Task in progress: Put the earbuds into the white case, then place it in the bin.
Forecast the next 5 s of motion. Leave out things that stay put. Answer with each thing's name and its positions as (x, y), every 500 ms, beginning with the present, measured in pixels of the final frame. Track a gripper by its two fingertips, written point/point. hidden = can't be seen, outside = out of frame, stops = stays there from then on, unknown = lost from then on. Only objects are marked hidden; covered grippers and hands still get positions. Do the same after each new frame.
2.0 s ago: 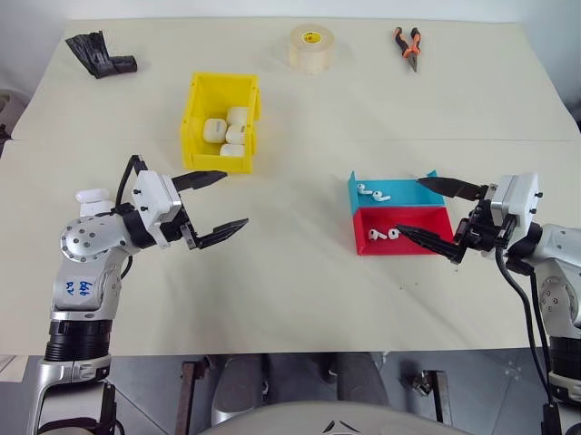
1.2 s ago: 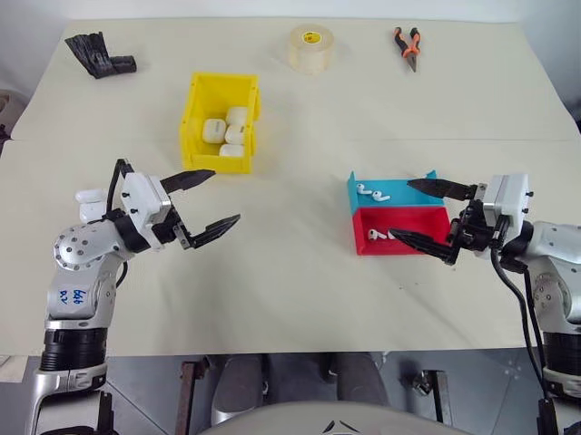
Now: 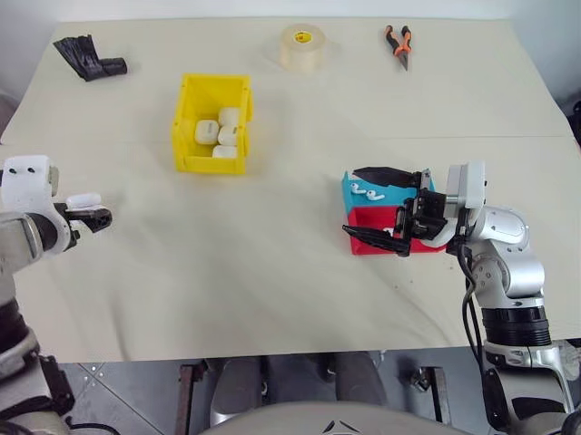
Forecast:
white earbud case: (84, 208) (83, 210) (83, 210) (113, 186) (196, 165) (297, 195) (341, 221) (341, 226) (341, 232) stops
white earbud: (389, 232) (388, 231) (388, 230) (392, 231) hidden (399, 235) stops
white earbud: (374, 196) (371, 195) (370, 195) (374, 195) (378, 196) (384, 197) stops
white earbud: (357, 188) (355, 188) (354, 188) (357, 189) (361, 190) (367, 191) stops
red and blue tray: (396, 214) (394, 213) (393, 213) (396, 214) (400, 215) (405, 216) stops
left gripper: (73, 208)/(109, 217) (69, 209)/(105, 217) (73, 211)/(105, 217) (104, 194)/(138, 194) (187, 164)/(218, 182) (290, 182)/(314, 222) (334, 200)/(351, 248) (335, 205)/(351, 253) (337, 211)/(351, 258) stops
right gripper: (352, 172)/(342, 227) (355, 173)/(341, 228) (360, 173)/(345, 227) (363, 172)/(347, 226) (389, 171)/(370, 224) (449, 196)/(425, 245) (472, 217)/(449, 261) (439, 219)/(426, 255) (406, 222)/(404, 249) (396, 221)/(397, 245) (395, 227)/(395, 241)

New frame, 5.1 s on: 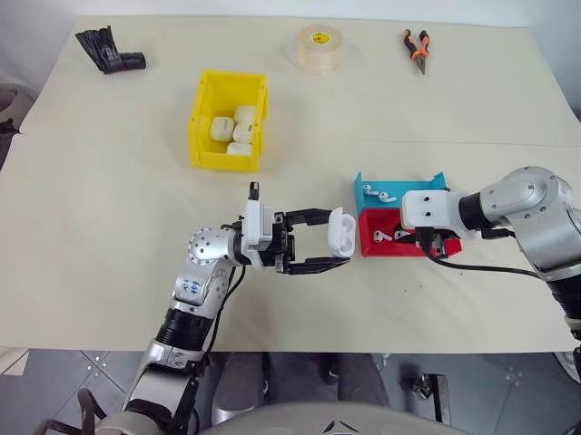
white earbud case: (341, 233) (341, 230) (341, 222) (341, 215) (340, 215) (344, 214) (333, 208) (320, 215) (327, 217) (326, 214) (324, 212)
white earbud: (401, 235) (390, 224) (369, 210) (349, 197) (347, 196) (352, 203) (340, 199) (325, 206) (331, 208) (331, 205) (328, 203)
white earbud: (387, 198) hidden hidden hidden hidden hidden (387, 198) (380, 196) (379, 196) (379, 200) (374, 196)
white earbud: (369, 191) hidden hidden hidden hidden (369, 191) (369, 191) (363, 189) (362, 189) (362, 194) (358, 193)
left gripper: (337, 212)/(351, 259) (336, 210)/(350, 256) (335, 204)/(351, 250) (335, 198)/(351, 243) (334, 198)/(351, 243) (337, 198)/(354, 242) (327, 193)/(345, 237) (314, 199)/(331, 240) (320, 201)/(339, 242) (320, 199)/(339, 239) (317, 198)/(336, 238)
right gripper: (395, 228)/(395, 240) (385, 217)/(383, 229) (366, 202)/(362, 215) (348, 188)/(340, 201) (345, 186)/(338, 200) (352, 193)/(346, 208) (398, 172)/(374, 225) (441, 173)/(422, 218) (386, 157)/(380, 195) (376, 172)/(376, 206) (369, 177)/(374, 204)

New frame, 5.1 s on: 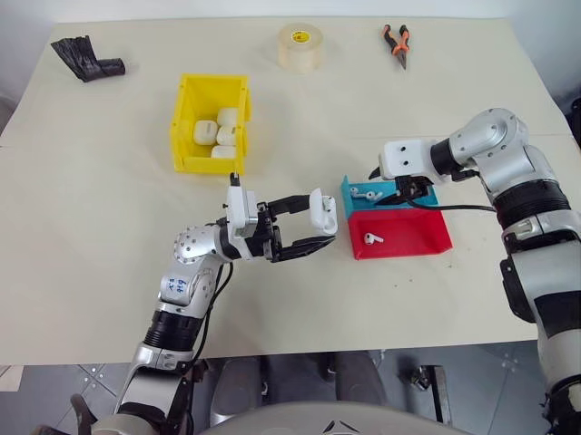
white earbud: (373, 196) (372, 193) (373, 191) (376, 190) (382, 191) (391, 193) (393, 189) (395, 192) (375, 174) (318, 122) (294, 82)
right gripper: (368, 179)/(374, 204) (362, 186)/(368, 200) (364, 188)/(368, 198) (368, 188)/(371, 198) (373, 188)/(376, 196) (381, 183)/(378, 193) (393, 173)/(383, 198) (396, 181)/(385, 199) (394, 185)/(389, 194) stops

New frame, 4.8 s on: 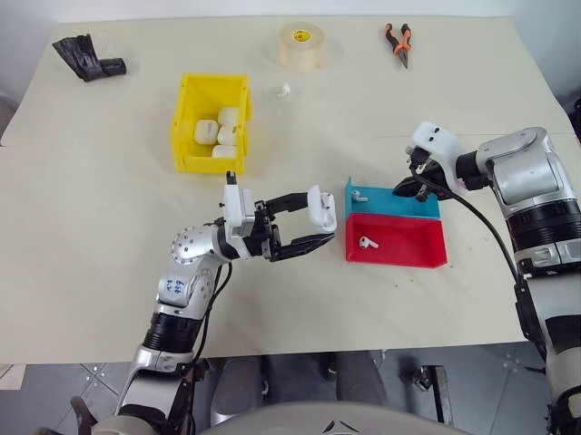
white earbud case: (321, 209) (315, 209) (308, 209) (300, 208) (306, 205) (320, 198) (333, 188) (332, 188) (326, 182) (295, 195) (300, 221)
white earbud: (326, 200) (320, 200) (312, 200) (304, 199) (310, 196) (325, 189) (339, 180) (339, 179) (331, 174) (300, 187) (299, 211)
white earbud: (284, 91) (295, 84) (296, 87) (297, 91) (297, 91) (299, 90) (305, 91) stops
white earbud: (359, 197) (359, 197) (359, 197) (359, 197) (358, 193) (384, 136) (354, 168) (340, 187) (333, 193) (302, 203) (300, 227)
left gripper: (314, 195)/(335, 235) (308, 195)/(329, 234) (301, 195)/(322, 233) (293, 195)/(315, 232) (299, 191)/(320, 230) (313, 185)/(333, 225) (326, 176)/(345, 216) (325, 175)/(344, 215) (319, 171)/(337, 209) (291, 179)/(304, 217) (299, 204)/(305, 241)
right gripper: (395, 188)/(392, 193) (383, 187)/(381, 196) (369, 187)/(367, 200) (354, 187)/(353, 205) (355, 188)/(352, 198) (383, 130)/(376, 144) (356, 162)/(345, 176) (340, 180)/(331, 194) (340, 189)/(335, 209) (378, 197)/(365, 236) (338, 208)/(337, 220)

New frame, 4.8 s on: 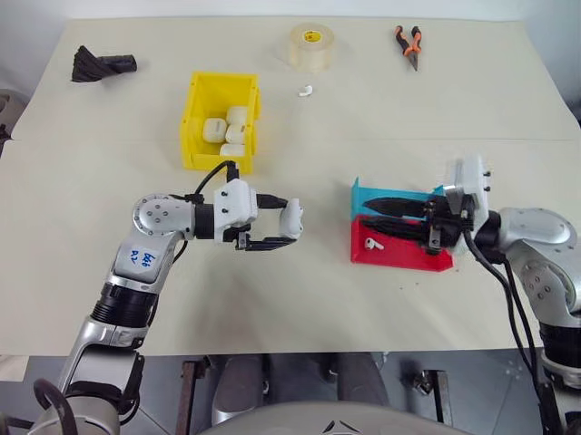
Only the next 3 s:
white earbud case: (291, 219) (312, 224) (296, 201) (235, 148) (207, 133) (213, 145) (214, 147)
left gripper: (291, 203)/(297, 240) (311, 205)/(318, 241) (292, 185)/(305, 219) (223, 141)/(251, 160) (199, 104)/(236, 118) (202, 146)/(231, 175) (200, 187)/(221, 227)
right gripper: (362, 204)/(360, 221) (302, 213)/(301, 218) (344, 205)/(339, 218) (384, 182)/(364, 214) (401, 164)/(371, 206) (408, 174)/(383, 219) (413, 184)/(392, 229)

